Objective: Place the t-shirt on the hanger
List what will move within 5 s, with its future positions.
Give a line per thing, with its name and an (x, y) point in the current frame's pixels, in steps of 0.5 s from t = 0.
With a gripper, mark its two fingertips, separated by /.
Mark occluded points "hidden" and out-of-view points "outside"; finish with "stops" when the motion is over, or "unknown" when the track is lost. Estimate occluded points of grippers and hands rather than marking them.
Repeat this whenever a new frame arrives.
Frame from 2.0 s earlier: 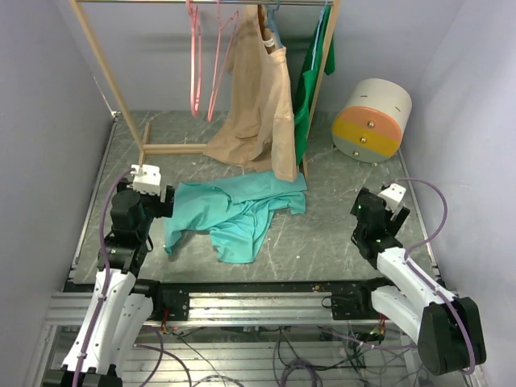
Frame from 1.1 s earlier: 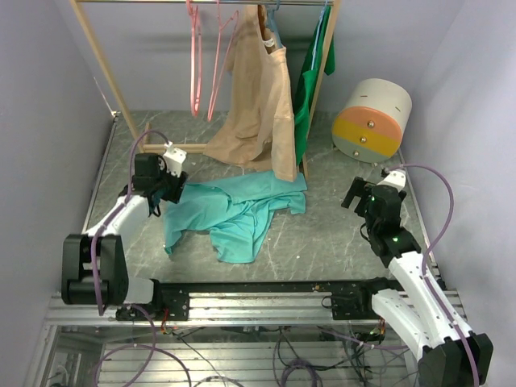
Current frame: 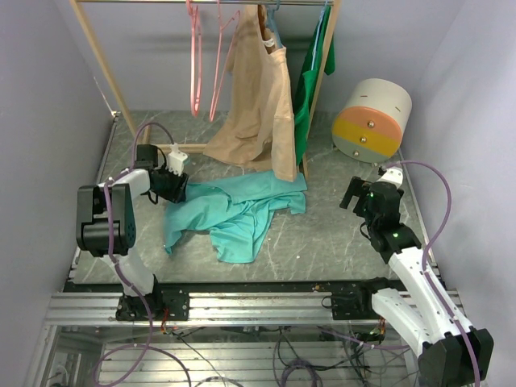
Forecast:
robot's left gripper: (175, 194)/(186, 200) (180, 197)/(181, 197) (189, 172)/(189, 172) (188, 186)/(188, 186) (195, 180)/(195, 180) (201, 181)/(201, 181) (201, 188)/(201, 188) (186, 187)/(186, 187) (198, 164)/(198, 164) (208, 185)/(208, 185) (211, 186)/(211, 186)
robot's right gripper: (347, 193)/(376, 201) (347, 193)/(376, 200) (332, 190)/(356, 190) (328, 171)/(350, 168) (258, 204)/(282, 190) (243, 209)/(266, 195) (253, 200)/(254, 199) (244, 192)/(245, 191) (270, 175)/(271, 174) (288, 191)/(290, 191) (276, 183)/(290, 175)

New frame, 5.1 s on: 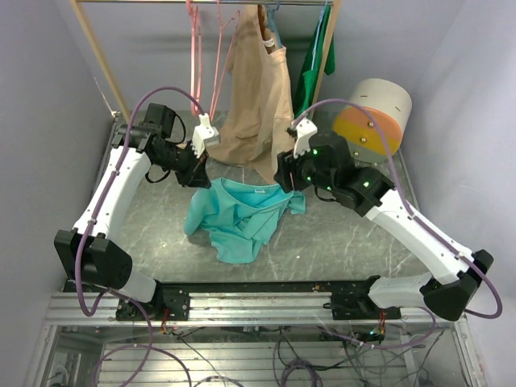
pink hanger: (222, 55) (222, 55) (222, 55) (221, 54) (224, 53) (226, 52) (227, 51) (229, 52) (237, 53) (250, 68) (274, 102)
robot's right gripper: (275, 177)/(290, 169) (251, 101)/(269, 95) (224, 84)/(244, 80) (214, 74)/(234, 71) (217, 77)/(236, 74) (221, 69)/(240, 66) (220, 74)/(238, 70) (232, 80)/(233, 80) (238, 69)/(239, 69) (252, 99)/(253, 99) (292, 135)/(293, 134)

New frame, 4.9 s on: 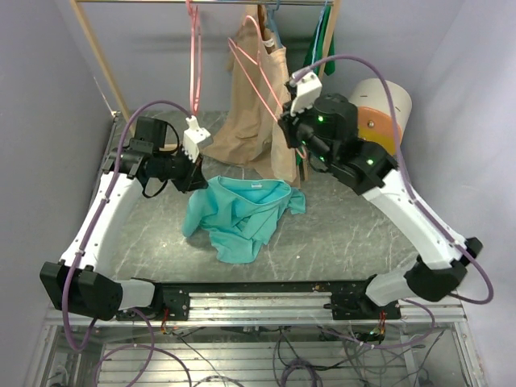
pink hanger: (265, 87) (297, 142) (298, 182) (292, 193) (286, 200) (272, 194) (263, 195) (264, 192) (257, 193) (254, 189) (250, 185)
robot's left gripper: (208, 185)/(208, 185) (204, 177)/(204, 177) (202, 180)/(202, 180) (200, 183)/(200, 183) (197, 187)/(197, 187) (199, 187)/(199, 187) (201, 186)/(201, 186) (199, 192)/(199, 192) (201, 190)/(201, 190) (204, 186)/(204, 186) (209, 181)/(209, 181)
robot's right gripper: (278, 121)/(280, 120) (318, 169)/(320, 168) (327, 203)/(328, 202) (322, 210)/(322, 208) (313, 210)/(314, 209) (297, 197)/(297, 195) (284, 199)/(284, 198) (283, 197)/(284, 195) (275, 199)/(275, 198) (275, 195)/(275, 194) (270, 194)/(270, 193)

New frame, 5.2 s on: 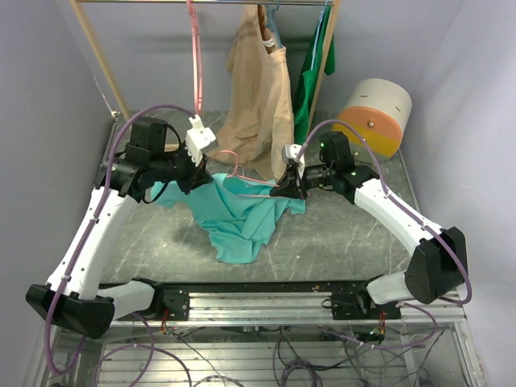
teal t-shirt: (233, 210) (233, 210) (233, 214) (231, 216) (231, 219) (231, 219) (230, 219) (228, 220) stops
pink hanger: (249, 184) (246, 182) (247, 189) (246, 194) (244, 200) (244, 202) (244, 199) (241, 197) (239, 196) (240, 186) (241, 181)
robot's left gripper: (213, 179)/(213, 179) (217, 175)/(218, 176) (216, 177)/(219, 182) (216, 181)/(219, 187) (214, 194)/(217, 200) (216, 195)/(220, 205) (223, 203)/(224, 204) (220, 201)/(220, 201) (219, 203)/(219, 203) (221, 196)/(221, 197) (224, 193)/(224, 193)
robot's right gripper: (269, 194)/(269, 193) (266, 194)/(266, 193) (268, 201)/(267, 200) (268, 203)/(267, 202) (265, 209)/(264, 208) (265, 210)/(265, 209) (265, 208)/(264, 207) (267, 201)/(266, 187) (274, 188)/(276, 169) (293, 175)/(301, 168) (277, 205)/(288, 201)

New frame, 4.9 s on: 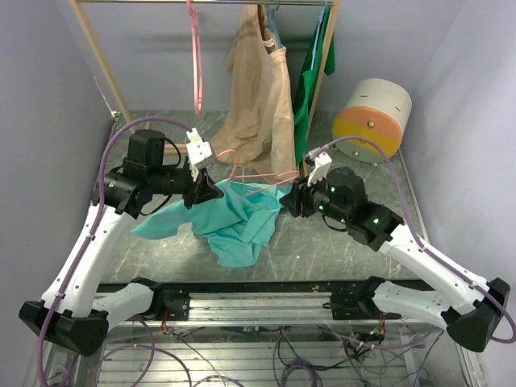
teal t-shirt: (225, 219) (225, 219) (225, 219) (225, 219) (226, 220) (226, 221) (232, 215) (232, 212) (231, 215) (239, 215) (240, 217)
pink hanger: (241, 181) (241, 181) (243, 181) (244, 183) (244, 185) (242, 191) (245, 182) (249, 179) (253, 183) (254, 184) (253, 189)
robot's left gripper: (223, 193)/(224, 194) (224, 194)/(224, 194) (224, 194)/(224, 194) (224, 194)/(224, 194) (224, 195)/(224, 195) (219, 200)/(219, 200) (221, 193)/(221, 193) (231, 185)/(231, 186) (237, 190)/(237, 190) (239, 189)/(239, 189) (242, 195)/(242, 195)
robot's right gripper: (281, 199)/(290, 194) (280, 209)/(292, 206) (279, 205)/(291, 202) (276, 205)/(285, 204) (292, 196)/(292, 196) (304, 194)/(305, 194) (308, 181)/(309, 181) (289, 175)/(290, 174) (271, 176)/(272, 176) (263, 182)/(270, 179) (263, 178)/(277, 172)

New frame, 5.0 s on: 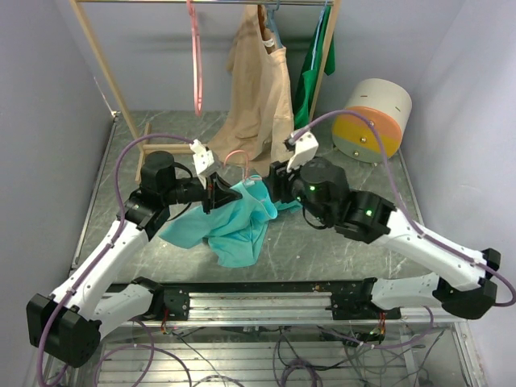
teal t-shirt: (240, 217) (243, 218) (243, 220) (244, 221) (248, 223) stops
pink hanger: (253, 189) (254, 197) (253, 205) (252, 203) (254, 202) (256, 201) (257, 202) (257, 204) (256, 204) (255, 202) (257, 199)
robot's left gripper: (242, 195)/(242, 195) (242, 200)/(242, 200) (240, 207)/(240, 208) (238, 205)/(238, 205) (235, 203)/(235, 207) (230, 205)/(230, 211) (228, 206)/(228, 206) (226, 206)/(226, 206) (223, 207)/(223, 207) (224, 204)/(224, 204) (227, 198)/(227, 198)
robot's right gripper: (264, 177)/(278, 171) (281, 187)/(294, 169) (281, 209)/(286, 188) (279, 209)/(279, 207) (286, 201)/(287, 200) (289, 199)/(290, 198) (291, 201)/(291, 200) (295, 207)/(296, 205) (301, 208)/(301, 206) (295, 211)/(296, 205) (289, 217)/(289, 216)

